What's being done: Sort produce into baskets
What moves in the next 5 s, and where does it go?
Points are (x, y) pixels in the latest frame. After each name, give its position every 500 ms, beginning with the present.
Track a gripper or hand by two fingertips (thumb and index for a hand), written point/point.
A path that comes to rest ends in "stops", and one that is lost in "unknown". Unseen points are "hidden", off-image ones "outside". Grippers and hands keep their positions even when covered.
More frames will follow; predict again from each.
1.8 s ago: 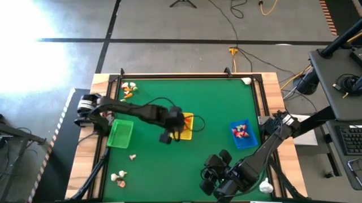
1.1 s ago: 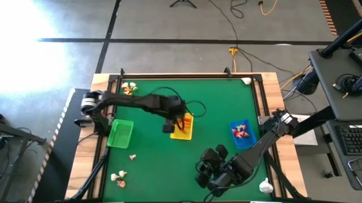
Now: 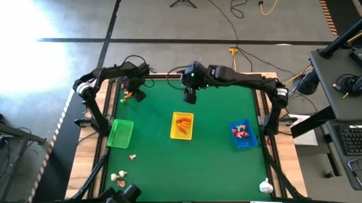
orange toy pepper: (128, 96) (128, 96) (129, 99) hidden hidden hidden hidden (179, 133) stops
robot's left gripper: (131, 93)/(134, 96) (130, 93)/(133, 97) (132, 98)/(132, 98) (165, 103)/(165, 103) (181, 125)/(181, 125) (183, 128)/(183, 131) (162, 89)/(164, 96) (139, 84)/(143, 83) (129, 91)/(133, 87) (129, 89)/(132, 85) (129, 93)/(131, 89)
robot's right gripper: (182, 91)/(184, 83) (182, 93)/(185, 86) (185, 106)/(189, 100) (196, 125)/(201, 118) (206, 131)/(213, 125) (206, 130)/(212, 124) (205, 130)/(212, 124) (204, 125)/(210, 118) (204, 124)/(210, 118) (199, 113)/(203, 106) (197, 98)/(198, 90)

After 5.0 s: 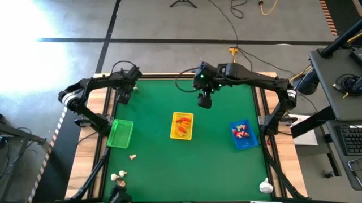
robot's left gripper: (129, 93)/(131, 89) (128, 86)/(129, 82) (128, 91)/(129, 87) (130, 95)/(131, 92) (128, 98)/(128, 96) (127, 93)/(128, 93) (129, 94)/(134, 93) (125, 91)/(130, 93) (128, 94)/(131, 95) (134, 92)/(134, 92) (172, 105)/(172, 105)
robot's right gripper: (197, 98)/(198, 90) (199, 94)/(199, 87) (199, 95)/(200, 88) (197, 94)/(198, 87) (196, 92)/(197, 85) (198, 98)/(199, 91) (198, 101)/(198, 95) (196, 106)/(197, 100) (199, 109)/(200, 103) (199, 107)/(200, 101) (203, 107)/(207, 100)

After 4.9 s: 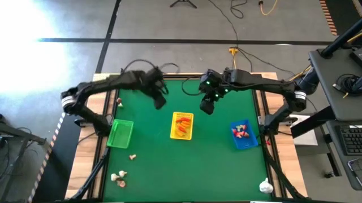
red toy pepper: hidden (123, 86) (123, 86) hidden hidden hidden (123, 86) (122, 85) (122, 85) hidden (130, 83)
white toy garlic: hidden (125, 85) (125, 85) hidden hidden hidden (125, 85) (125, 95) (125, 97) stops
human hand: outside outside outside outside outside outside (120, 193)/(115, 189) outside (125, 194)/(119, 194) (134, 187)/(127, 191) (130, 188)/(123, 192)
robot's left gripper: (162, 97)/(162, 97) (184, 128)/(184, 129) (184, 128)/(183, 130) (181, 110)/(180, 114) (134, 70)/(136, 71) (126, 71)/(129, 72) (123, 77)/(126, 78) (125, 91)/(129, 92) (122, 80)/(126, 79) (124, 80)/(126, 77) (120, 86)/(120, 85)
robot's right gripper: (201, 106)/(204, 99) (208, 127)/(214, 122) (205, 137)/(211, 131) (204, 135)/(210, 130) (202, 126)/(208, 120) (200, 101)/(204, 93) (204, 87)/(207, 77) (210, 80)/(212, 71) (211, 78)/(213, 70) (210, 80)/(212, 72) (210, 75)/(213, 67)

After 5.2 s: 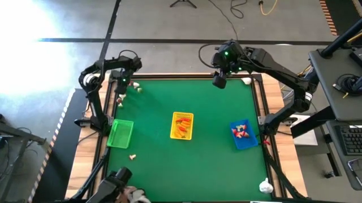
red toy pepper: (130, 83) (132, 80) (133, 80) (130, 83) (127, 85) (125, 87) (123, 89) hidden hidden hidden hidden
human hand: (128, 188)/(122, 192) (128, 185)/(122, 189) (127, 192)/(118, 189) outside outside outside (129, 199)/(124, 199) (129, 198)/(124, 199) (133, 197)/(127, 199) outside outside
robot's left gripper: (122, 88)/(122, 88) (127, 76)/(127, 76) (135, 76)/(139, 77) (130, 77)/(134, 79) (131, 81)/(135, 84) (126, 83)/(131, 85) (127, 87)/(132, 84) (123, 89)/(126, 84) (124, 90)/(126, 87) (129, 91)/(130, 90) (138, 87)/(138, 87)
robot's right gripper: (211, 74)/(214, 66) (211, 73)/(214, 65) (214, 76)/(217, 69) (213, 77)/(217, 71) (209, 87)/(213, 81) (205, 89)/(209, 83) (203, 89)/(207, 82) (203, 90)/(206, 82) (205, 87)/(207, 79) (213, 89)/(215, 81) (212, 86)/(213, 79)

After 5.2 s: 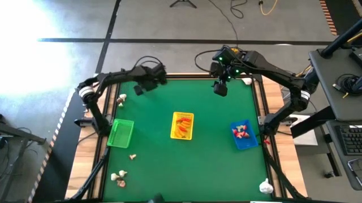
red toy pepper: hidden (176, 113) (180, 123) (183, 130) stops
robot's left gripper: (153, 87)/(153, 87) (171, 115)/(171, 115) (181, 129)/(181, 129) (177, 130)/(177, 130) (182, 126)/(182, 126) (180, 123)/(180, 124) (168, 126)/(167, 130) (140, 147)/(141, 151) (134, 156)/(135, 160) (132, 156)/(133, 159) (154, 157)/(154, 158)
robot's right gripper: (212, 86)/(213, 78) (212, 86)/(214, 79) (209, 118)/(213, 111) (208, 140)/(214, 134) (207, 137)/(213, 131) (208, 137)/(213, 131) (207, 134)/(212, 127) (189, 127)/(194, 120) (182, 135)/(186, 127) (182, 138)/(186, 130) (191, 145)/(195, 137)

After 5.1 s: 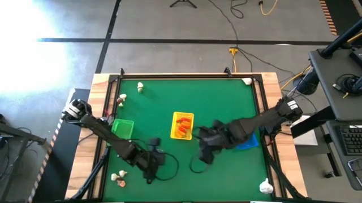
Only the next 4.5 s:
robot's left gripper: (164, 158)/(164, 158) (198, 173)/(198, 173) (187, 163)/(187, 163) (196, 158)/(196, 159) (192, 160)/(189, 166) (166, 152)/(165, 158) (148, 162)/(149, 168) (155, 168)/(155, 174) (156, 169)/(157, 174) (159, 167)/(160, 172)
robot's right gripper: (202, 148)/(205, 139) (216, 176)/(219, 168) (217, 179)/(220, 171) (214, 178)/(217, 170) (199, 173)/(202, 162) (192, 164)/(194, 155) (191, 163)/(193, 156) (192, 161)/(193, 156) (192, 157)/(192, 155) (235, 124)/(237, 123)

